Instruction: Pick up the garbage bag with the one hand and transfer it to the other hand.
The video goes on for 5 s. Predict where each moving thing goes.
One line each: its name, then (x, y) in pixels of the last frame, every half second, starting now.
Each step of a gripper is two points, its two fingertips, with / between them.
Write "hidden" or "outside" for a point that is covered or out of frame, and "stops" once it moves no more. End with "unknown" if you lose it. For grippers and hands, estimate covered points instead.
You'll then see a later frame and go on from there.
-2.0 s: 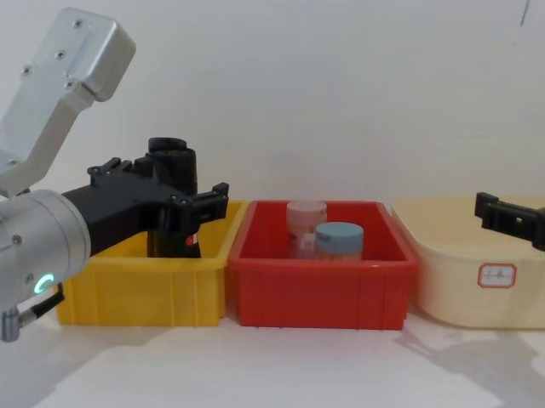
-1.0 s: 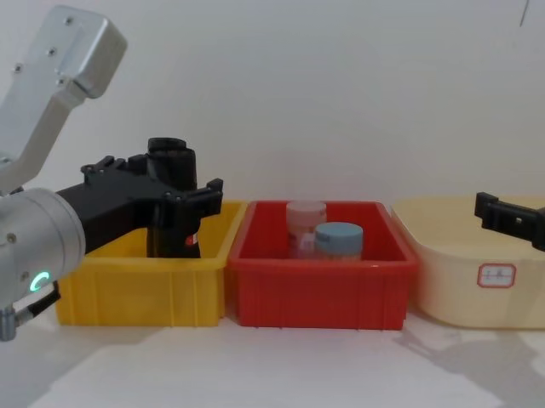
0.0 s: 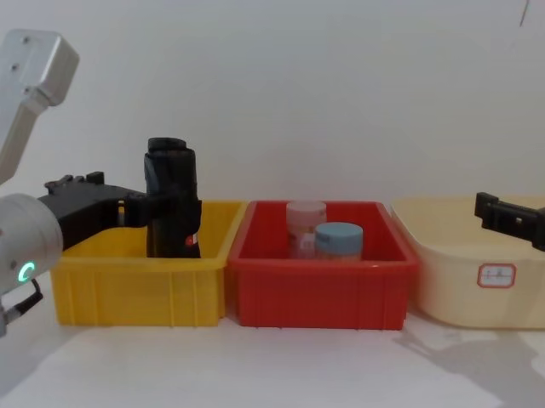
black garbage bag roll: (175, 230) (175, 230) (177, 229) (179, 212) (208, 161) (279, 112) (369, 102) (411, 127) (415, 140) stops
robot's left gripper: (109, 177)/(179, 190) (146, 169)/(211, 180) (168, 151)/(212, 156) (174, 136)/(209, 139) (205, 82)/(241, 86) (277, 29)/(313, 32) (372, 10)/(411, 10) (421, 36)/(460, 38) (428, 50)/(466, 52) (430, 54)/(468, 56) (431, 55)/(469, 58)
robot's right gripper: (476, 199)/outside (476, 199)/outside (476, 199)/outside (476, 199)/outside (476, 199)/outside (476, 199)/outside (476, 199)/outside (476, 199)/outside (465, 193)/(542, 179) (404, 191)/(474, 170) (397, 191)/(464, 173)

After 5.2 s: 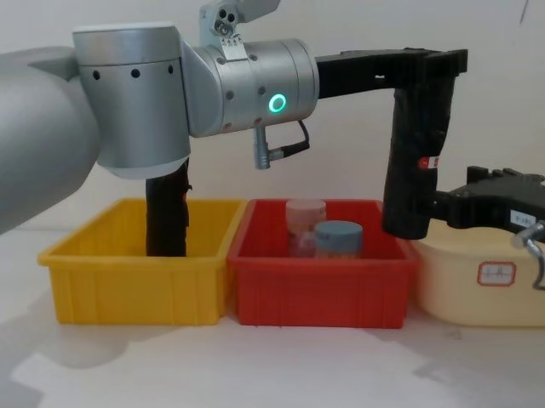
black garbage bag roll: (417, 145) (417, 145) (400, 141) (385, 137) (382, 134) (382, 133) (386, 139) (394, 151) (402, 163) (415, 168) (431, 168)
robot's left gripper: (431, 55)/(469, 58) (430, 56)/(468, 58) (430, 55)/(468, 58) (430, 55)/(469, 58) (430, 55)/(468, 58) (430, 56)/(468, 58) (432, 56)/(470, 59) (431, 57)/(469, 59) (420, 55)/(480, 59) (416, 55)/(484, 59) (416, 55)/(484, 59)
robot's right gripper: (399, 187)/(465, 171) (369, 171)/(433, 158) (338, 156)/(386, 147) (334, 144)/(367, 138) (331, 140)/(363, 134) (330, 139)/(362, 133) (339, 139)/(372, 133) (355, 145)/(389, 139) (361, 147)/(395, 142) (380, 146)/(413, 141) (392, 148)/(425, 144)

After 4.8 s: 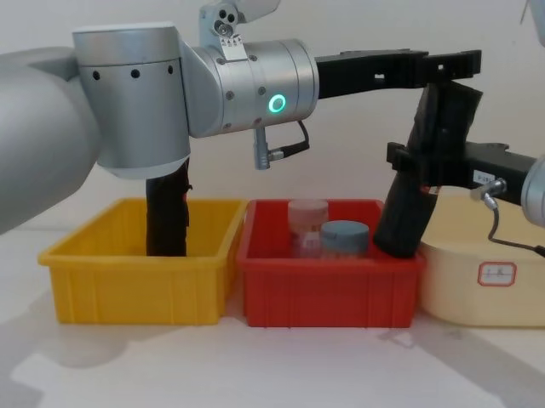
black garbage bag roll: (426, 167) (439, 170) (451, 172) (482, 166) (523, 168) (540, 182) hidden hidden hidden hidden hidden
blue-lidded toothpick jar: (344, 261) (350, 261) (355, 260) (366, 260) stops
red plastic bin: (329, 263) (335, 263) (341, 263) (350, 264) stops
cream plastic tub: (484, 259) (488, 259) (492, 258) (502, 257) stops
robot's left gripper: (416, 55)/(484, 59) (416, 55)/(484, 59) (416, 55)/(484, 59) (416, 55)/(484, 59) (416, 55)/(484, 59) (416, 55)/(484, 59) (416, 55)/(484, 59) (416, 55)/(484, 59) (413, 53)/(481, 58) (363, 23)/(431, 28) outside
robot's right gripper: (391, 147)/(424, 142) (393, 151)/(426, 147) (420, 151)/(453, 153) (461, 141)/(493, 151) (514, 124)/(543, 143) outside outside outside outside (510, 71)/outside (418, 111)/(482, 102)

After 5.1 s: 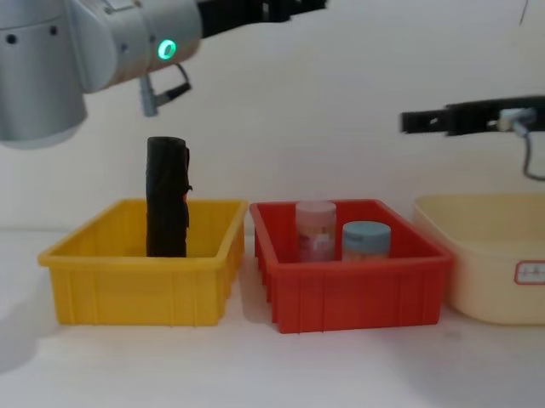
robot's right gripper: (398, 120)/(461, 110) (314, 166)/(374, 151) (309, 200)/(368, 186) (327, 207)/(374, 196) (336, 203)/(374, 195) (342, 202)/(398, 190) (335, 212)/(390, 201) (340, 217)/(395, 207) (333, 224)/(387, 215) (331, 230)/(371, 222) (332, 225)/(367, 218)

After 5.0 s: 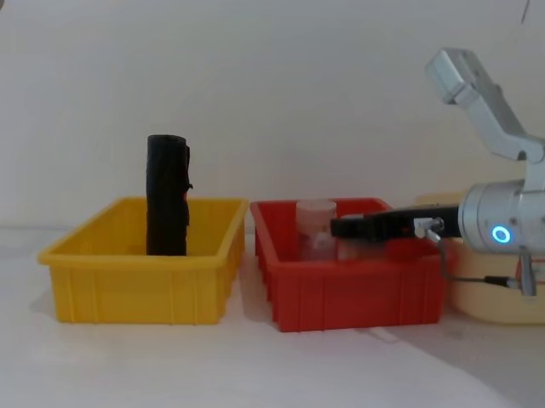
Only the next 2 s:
blue-lidded toothpick jar: (361, 254) (379, 202) (427, 162) (460, 189) (486, 232)
robot's right gripper: (332, 225)/(367, 218) (350, 164)/(385, 159) (400, 122)/(436, 117) (466, 124)/(505, 118) (477, 138)/(537, 128)

